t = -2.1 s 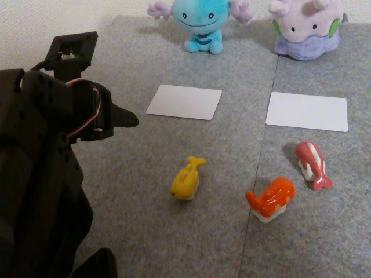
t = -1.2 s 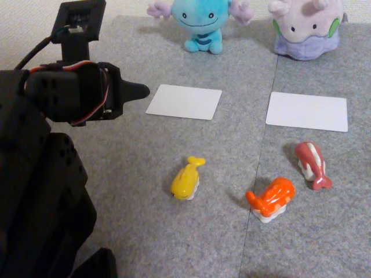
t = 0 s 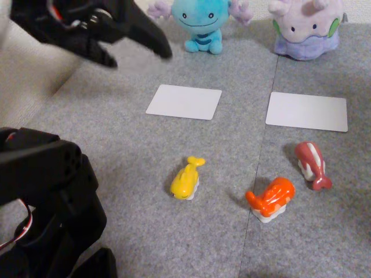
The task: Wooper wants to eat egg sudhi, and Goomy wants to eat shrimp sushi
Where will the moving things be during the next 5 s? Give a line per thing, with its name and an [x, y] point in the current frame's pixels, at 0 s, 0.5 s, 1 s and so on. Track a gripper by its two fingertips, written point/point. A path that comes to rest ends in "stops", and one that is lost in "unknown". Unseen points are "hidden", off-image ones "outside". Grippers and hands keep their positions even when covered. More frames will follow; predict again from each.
yellow egg sushi toy: [187, 179] [187, 179] [187, 179] [187, 179] [187, 179] [184, 179] [180, 180] [163, 108] [163, 76] [176, 85] [180, 95]
gripper: [119, 68]/[151, 62] [151, 129]/[185, 125] [143, 175]/[177, 176] [160, 178]/[194, 179] [157, 203]/[188, 203] [171, 196]/[184, 196] [171, 192]/[173, 192] [148, 100]/[151, 99] [162, 89]/[164, 90] [173, 100]/[174, 100] [176, 106]/[198, 107]

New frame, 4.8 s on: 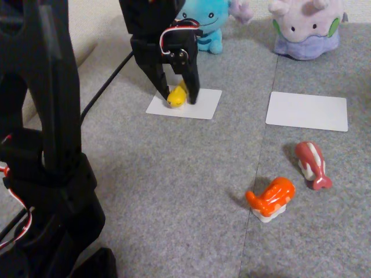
orange shrimp sushi toy: [271, 200] [271, 200] [271, 200] [271, 200] [271, 200] [271, 200] [271, 200] [266, 151] [261, 102] [257, 53] [274, 73]
gripper: [175, 105]/[183, 106] [173, 106]/[198, 107] [134, 44]/[163, 43] [220, 68]/[262, 66] [220, 180]/[259, 187] [241, 196]/[279, 206] [251, 209]/[285, 221] [253, 207]/[256, 208] [257, 186]/[259, 186] [256, 68]/[259, 67] [291, 78]/[294, 78]

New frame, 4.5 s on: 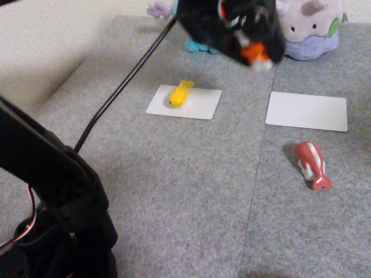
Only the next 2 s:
orange shrimp sushi toy: [257, 53] [274, 73] [292, 92] [304, 101] [307, 103]
gripper: [256, 68]/[259, 67] [291, 78]/[294, 78] [296, 108]/[299, 108] [297, 114]/[308, 114] [283, 101]/[303, 99]

